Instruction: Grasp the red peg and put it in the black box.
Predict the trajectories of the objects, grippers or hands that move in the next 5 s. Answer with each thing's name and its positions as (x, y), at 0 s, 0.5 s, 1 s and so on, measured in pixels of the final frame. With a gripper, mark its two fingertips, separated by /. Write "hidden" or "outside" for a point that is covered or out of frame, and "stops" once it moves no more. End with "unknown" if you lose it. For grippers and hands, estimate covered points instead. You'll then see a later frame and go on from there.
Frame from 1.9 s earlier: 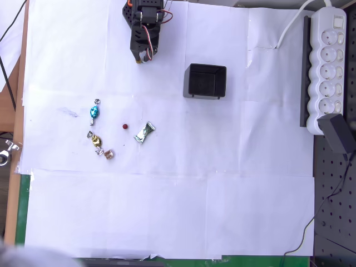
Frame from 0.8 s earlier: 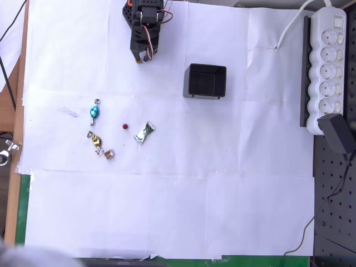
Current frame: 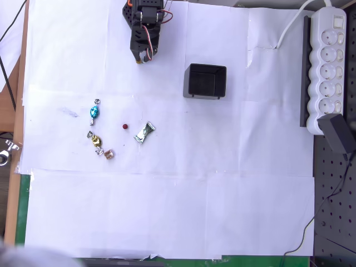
black robot gripper: (139, 63)/(143, 62) (137, 73)/(141, 72) (130, 100)/(134, 100) (118, 97)/(122, 98) (120, 104)/(124, 105) (117, 119)/(130, 122) (117, 122)/(136, 126) (117, 124)/(136, 127) (117, 126)/(136, 129) (118, 127)/(134, 130) (120, 127)/(130, 129)

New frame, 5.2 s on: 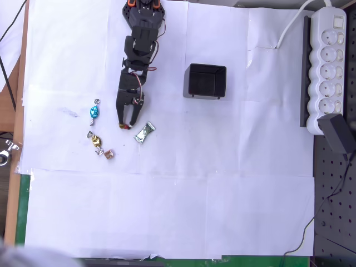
small red peg: (125, 127) (125, 127) (130, 127) (169, 99) (202, 78) (211, 86) (212, 89) stops
black robot gripper: (121, 127)/(128, 129) (122, 127)/(129, 129) (126, 128)/(133, 130) (165, 99)/(173, 101) (198, 76)/(207, 79) (209, 81)/(219, 86) (195, 80)/(207, 84) (178, 75)/(188, 77) (161, 69)/(168, 70) (145, 63)/(149, 62) (142, 63)/(147, 62)

